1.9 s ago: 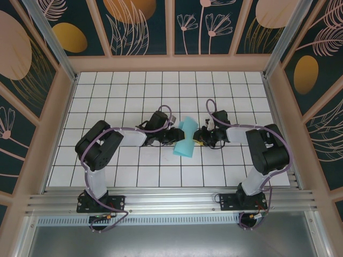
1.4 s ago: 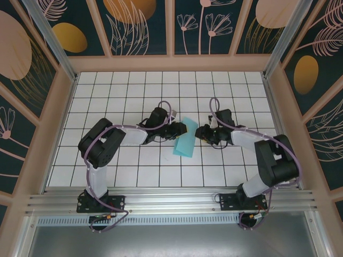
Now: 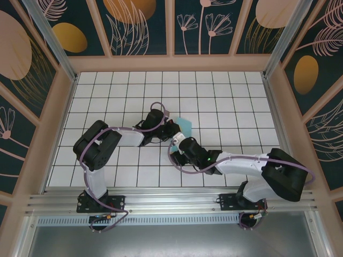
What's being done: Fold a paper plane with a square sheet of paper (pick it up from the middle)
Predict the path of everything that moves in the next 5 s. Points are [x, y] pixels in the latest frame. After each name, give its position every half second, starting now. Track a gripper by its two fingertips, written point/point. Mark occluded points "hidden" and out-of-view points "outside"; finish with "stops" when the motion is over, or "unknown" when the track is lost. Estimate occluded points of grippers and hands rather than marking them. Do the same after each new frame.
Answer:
robot's left gripper: [180, 130]/[181, 130] [180, 130]/[181, 130] [175, 132]/[179, 129] [158, 132]/[162, 129] [168, 139]/[168, 139] [170, 143]/[170, 143] [170, 144]/[171, 143] [170, 143]/[171, 143] [170, 143]/[171, 143] [168, 143]/[170, 142] [170, 148]/[171, 148]
robot's right gripper: [172, 153]/[180, 147] [176, 148]/[180, 146] [178, 147]/[178, 147] [174, 143]/[174, 143] [174, 144]/[174, 144] [175, 144]/[175, 144] [180, 144]/[180, 144] stops

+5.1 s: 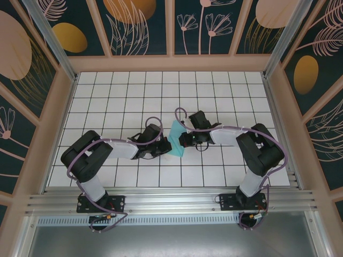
robot's left gripper: [170, 148]/[171, 148] [170, 148]/[171, 148] [170, 148]/[171, 148] [174, 137]/[176, 136] [175, 136]/[176, 136] [177, 136]/[178, 135] [175, 139]/[176, 138] stops
robot's right gripper: [181, 142]/[181, 142] [181, 142]/[182, 142] [182, 142]/[182, 142] [182, 142]/[182, 142] [182, 142]/[182, 142] [182, 142]/[182, 142] [181, 142]/[182, 142] [181, 133]/[184, 133] [179, 144]/[180, 144] [178, 148]/[179, 148] [181, 152]/[181, 152]

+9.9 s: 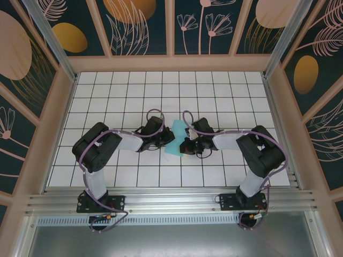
robot's left gripper: [173, 137]/[173, 137] [173, 134]/[174, 134] [169, 129]/[170, 129] [171, 125]/[172, 125] [176, 137]/[177, 137] [176, 137]/[177, 136] [177, 137]/[177, 137] [176, 136]/[178, 136] [175, 134]/[176, 133] [175, 137]/[176, 136] [175, 137]/[176, 137]
robot's right gripper: [181, 152]/[181, 152] [181, 151]/[181, 151] [181, 152]/[181, 152] [181, 151]/[182, 151] [182, 151]/[183, 151] [182, 152]/[182, 152] [185, 156]/[186, 156] [191, 143]/[194, 145] [186, 143]/[191, 145] stops

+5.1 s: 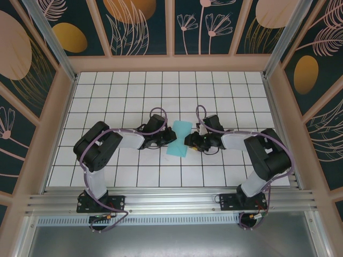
light blue folded paper: [180, 139] [180, 139] [184, 133] [188, 126] [191, 123] [190, 129] [183, 134] stops
robot's left gripper: [175, 138]/[176, 137] [175, 138]/[176, 138] [175, 138]/[176, 138] [173, 137]/[175, 136] [162, 127]/[166, 126] [148, 132]/[151, 130] [145, 133]/[148, 131] [174, 128]/[176, 127] [174, 135]/[176, 135] stops
robot's right gripper: [184, 143]/[189, 146] [183, 143]/[188, 146] [182, 142]/[186, 144] [184, 143]/[184, 143] [195, 122]/[195, 122] [191, 136]/[191, 136] [170, 138]/[178, 137] [192, 128]/[199, 131] [188, 132]/[194, 135] [187, 135]/[192, 138] [186, 134]/[189, 135]

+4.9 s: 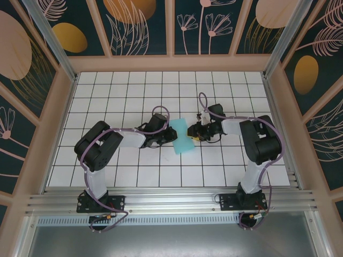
robot's left gripper: [175, 137]/[176, 136] [171, 138]/[176, 137] [181, 144]/[190, 146] [184, 140]/[195, 145] [187, 142]/[187, 142] [185, 141]/[185, 142] [185, 142]/[185, 143] [182, 144]/[183, 144] [181, 143]/[181, 143] [177, 141]/[177, 141] [173, 143]/[173, 143]
robot's right gripper: [186, 135]/[190, 137] [188, 135]/[188, 135] [191, 133]/[191, 133] [190, 134]/[191, 134] [191, 135]/[191, 135] [190, 134]/[191, 136] [191, 128]/[197, 132] [185, 121]/[186, 122] [181, 130]/[183, 130] stops

